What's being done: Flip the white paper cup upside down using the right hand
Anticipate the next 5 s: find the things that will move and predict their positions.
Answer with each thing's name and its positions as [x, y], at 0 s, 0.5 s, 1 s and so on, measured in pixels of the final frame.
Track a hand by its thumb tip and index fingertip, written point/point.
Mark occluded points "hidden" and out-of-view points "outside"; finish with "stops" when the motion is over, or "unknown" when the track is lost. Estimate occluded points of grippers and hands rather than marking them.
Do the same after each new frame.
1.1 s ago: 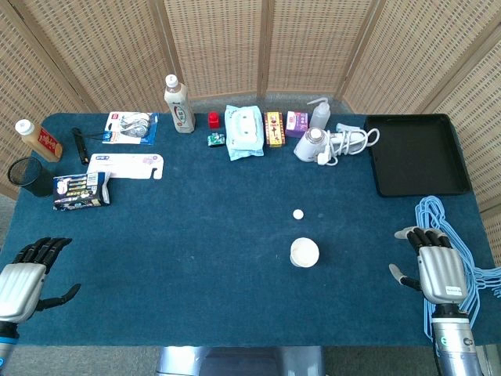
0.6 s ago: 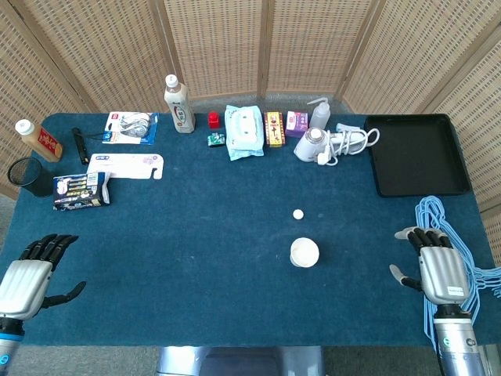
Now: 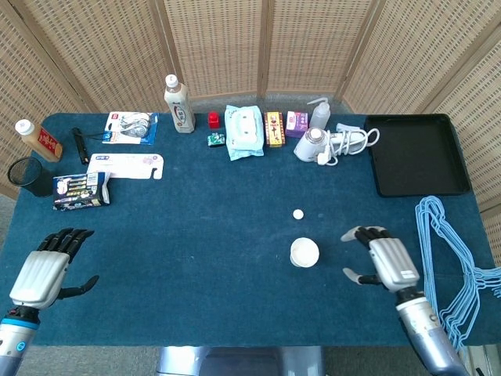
white paper cup: [304, 253] [304, 253] [304, 253] [304, 252] [303, 253] [300, 250] [302, 242] [317, 237] [323, 236] stops
left robot hand: [97, 277]/[93, 232] [107, 270]/[105, 226] [109, 271]/[106, 227] [104, 271]/[101, 227] [101, 272]/[98, 227] [98, 271]/[94, 226] [97, 272]/[92, 227] [98, 273]/[95, 227] [97, 274]/[93, 229] [92, 274]/[87, 229] [90, 274]/[85, 229]
right robot hand: [344, 269]/[342, 239] [322, 271]/[316, 238] [307, 271]/[298, 237] [302, 267]/[294, 234] [300, 266]/[295, 238] [298, 261]/[296, 236] [301, 252]/[300, 226] [316, 249]/[319, 217] [320, 253]/[316, 217] [312, 253]/[305, 222] [311, 249]/[305, 224]

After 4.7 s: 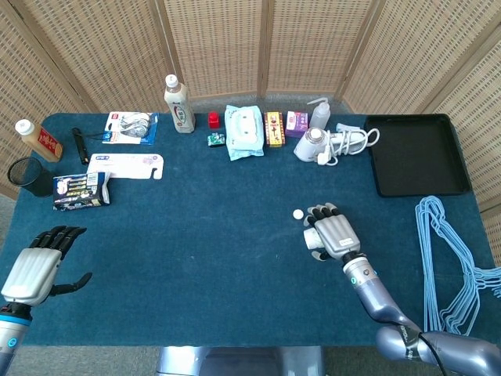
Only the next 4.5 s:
white paper cup: [323, 236] [321, 234] [314, 228] [303, 218] [298, 209] [299, 206] [303, 209] stops
left robot hand: [91, 274]/[86, 229] [90, 274]/[85, 229] [89, 273]/[83, 229] [87, 274]/[80, 229] [82, 274]/[76, 230] [83, 274]/[77, 230] [84, 274]/[78, 229] [85, 275]/[79, 230] [85, 279]/[79, 235] [81, 283]/[74, 238]
right robot hand: [312, 252]/[305, 224] [310, 247]/[305, 224] [307, 239]/[303, 216] [299, 225]/[295, 202] [290, 212]/[292, 193] [289, 208]/[293, 190] [295, 211]/[303, 178] [309, 210]/[315, 178] [337, 226]/[341, 203] [364, 247]/[368, 226]

